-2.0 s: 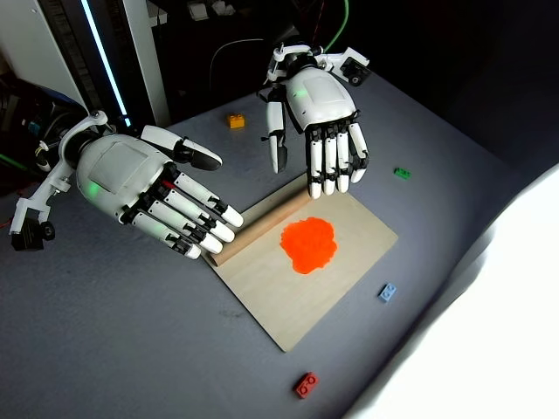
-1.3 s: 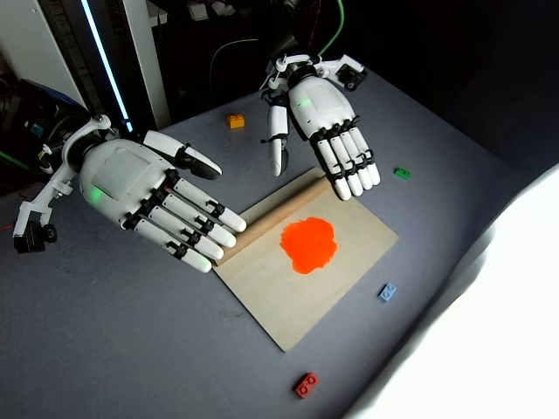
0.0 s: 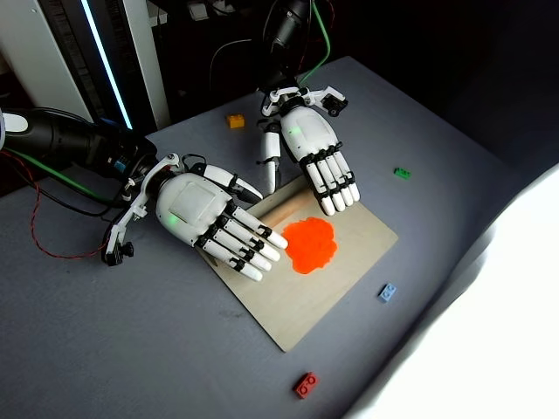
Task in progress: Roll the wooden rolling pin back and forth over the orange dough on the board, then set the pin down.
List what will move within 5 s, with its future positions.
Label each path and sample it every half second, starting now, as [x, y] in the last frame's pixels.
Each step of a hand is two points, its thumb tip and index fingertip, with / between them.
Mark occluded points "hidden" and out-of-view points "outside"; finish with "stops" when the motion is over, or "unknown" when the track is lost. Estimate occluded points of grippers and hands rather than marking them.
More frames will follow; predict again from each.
wooden rolling pin: [273, 219] [273, 219] [273, 219] [273, 219] [275, 221] [279, 224] [281, 227] [284, 231] [287, 233] [291, 238] [297, 244]
left robot hand: [260, 199]/[286, 245] [263, 202]/[290, 247] [265, 207]/[293, 248] [267, 209]/[296, 247] [271, 211]/[300, 248] [273, 214]/[303, 251] [277, 218]/[306, 256] [280, 221]/[309, 260] [282, 223]/[313, 263] [286, 229]/[316, 270] [292, 235]/[322, 277]
right robot hand: [271, 192]/[330, 214] [266, 195]/[323, 218] [266, 199]/[323, 221] [269, 202]/[326, 223] [270, 205]/[329, 225] [274, 209]/[332, 229] [279, 213]/[335, 233] [284, 217]/[339, 237] [288, 220]/[344, 240] [290, 224]/[346, 244] [293, 227]/[349, 247]

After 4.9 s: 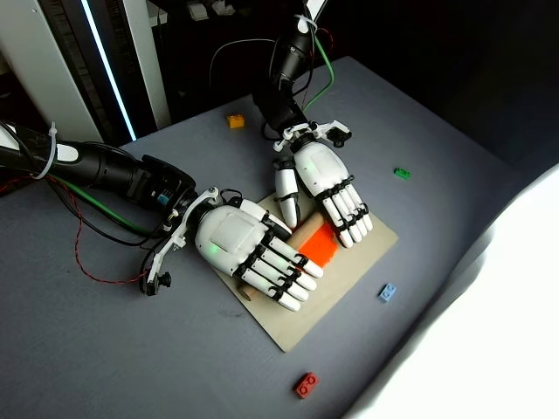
wooden rolling pin: [296, 243] [303, 250] [306, 251] [310, 256] [315, 260] [320, 264] [323, 268] [326, 271] [328, 271] stops
left robot hand: [291, 234]/[321, 275] [294, 241]/[326, 283] [296, 243]/[328, 285] [301, 247]/[333, 290] [305, 251]/[338, 295] [310, 255]/[343, 301] [313, 258]/[346, 306] [314, 261]/[348, 311] [315, 261]/[348, 311] [317, 258]/[352, 306] [319, 257]/[352, 304]
right robot hand: [293, 227]/[348, 246] [293, 230]/[349, 251] [295, 235]/[352, 255] [299, 239]/[357, 259] [303, 242]/[361, 264] [307, 246]/[366, 268] [309, 249]/[369, 271] [312, 254]/[373, 275] [319, 257]/[380, 278] [325, 259]/[386, 279] [326, 260]/[385, 281]

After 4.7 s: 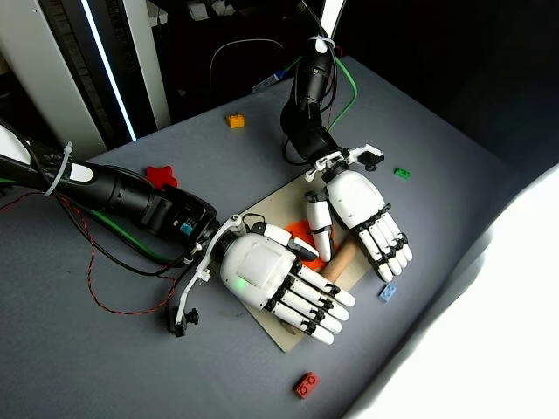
wooden rolling pin: [332, 271] [332, 271] [332, 271] [331, 271] [329, 270] [326, 268] [324, 267] [321, 265] [318, 262] [314, 259] [309, 254]
left robot hand: [318, 256]/[354, 303] [319, 258]/[351, 305] [320, 260]/[348, 307] [321, 261]/[344, 308] [318, 258]/[341, 305] [315, 255]/[337, 301] [311, 252]/[333, 297] [308, 248]/[331, 293] [304, 245]/[328, 289] [303, 241]/[325, 284] [299, 238]/[321, 280]
right robot hand: [327, 260]/[388, 280] [326, 260]/[383, 281] [325, 260]/[379, 282] [325, 259]/[375, 282] [323, 255]/[373, 278] [321, 251]/[370, 273] [318, 246]/[367, 269] [314, 242]/[363, 266] [310, 238]/[359, 262] [306, 234]/[354, 258] [302, 227]/[350, 253]

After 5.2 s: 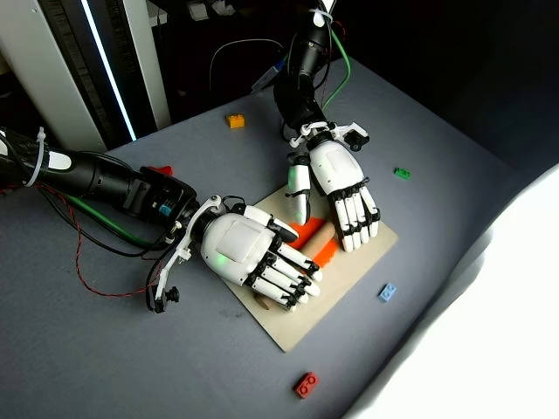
wooden rolling pin: [307, 251] [304, 248] [300, 245] [297, 242] [293, 239] [290, 236] [286, 234] [283, 231] [280, 229] stops
left robot hand: [298, 237]/[320, 278] [294, 232]/[317, 273] [293, 230]/[316, 270] [291, 227]/[313, 267] [289, 226]/[311, 265] [286, 224]/[309, 262] [284, 221]/[306, 259] [282, 218]/[304, 256] [280, 216]/[301, 253] stops
right robot hand: [301, 224]/[348, 251] [298, 222]/[345, 249] [293, 217]/[340, 245] [290, 214]/[336, 242] [287, 209]/[333, 238] [283, 206]/[328, 236] [279, 203]/[323, 234] [274, 199]/[317, 230] [268, 195]/[311, 227] [268, 192]/[310, 225] [267, 190]/[309, 222]

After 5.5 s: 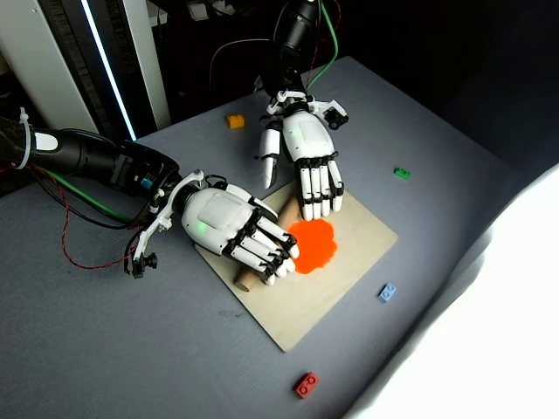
wooden rolling pin: [278, 228] [279, 228] [279, 228] [279, 228] [279, 227] [279, 227] [279, 227] [281, 229] [281, 229] [271, 223] [266, 219]
left robot hand: [277, 216]/[297, 256] [278, 216]/[298, 256] [277, 219]/[296, 258] [275, 221]/[293, 260] [274, 223]/[292, 263] [273, 224]/[291, 264] [274, 224]/[291, 264] [277, 223]/[295, 263] [282, 220]/[299, 261] [290, 207]/[310, 249] [294, 206]/[315, 251]
right robot hand: [266, 188]/[308, 220] [269, 188]/[311, 220] [271, 189]/[314, 221] [272, 190]/[316, 221] [272, 191]/[316, 222] [272, 191]/[316, 223] [271, 190]/[316, 223] [271, 189]/[316, 222] [278, 190]/[326, 225] [288, 188]/[336, 226] [281, 182]/[327, 226]

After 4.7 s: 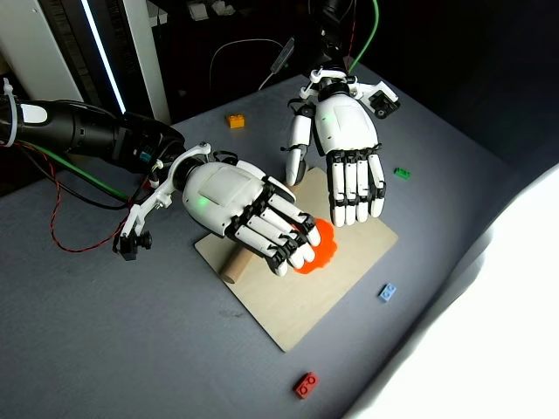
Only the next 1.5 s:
left robot hand: [294, 200]/[316, 243] [293, 210]/[314, 257] [278, 203]/[301, 258] [263, 196]/[288, 258]
right robot hand: [291, 185]/[339, 225] [275, 181]/[320, 226] [265, 172]/[307, 222] [254, 164]/[294, 217]

